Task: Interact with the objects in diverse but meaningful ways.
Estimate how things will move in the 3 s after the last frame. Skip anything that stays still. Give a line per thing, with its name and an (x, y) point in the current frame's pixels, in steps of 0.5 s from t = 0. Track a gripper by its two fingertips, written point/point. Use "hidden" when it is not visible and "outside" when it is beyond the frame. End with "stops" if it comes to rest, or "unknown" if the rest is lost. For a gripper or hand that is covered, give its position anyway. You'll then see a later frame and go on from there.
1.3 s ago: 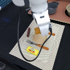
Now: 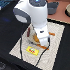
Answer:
orange cube block: (37, 38) (39, 35) (41, 31) (41, 31) (41, 31) (39, 35) (38, 36)
gripper: (41, 39)/(40, 34) (42, 39)/(40, 34) (45, 33)/(43, 28) (48, 27)/(45, 22) (45, 32)/(43, 27) (43, 36)/(40, 31) (43, 36)/(41, 31)

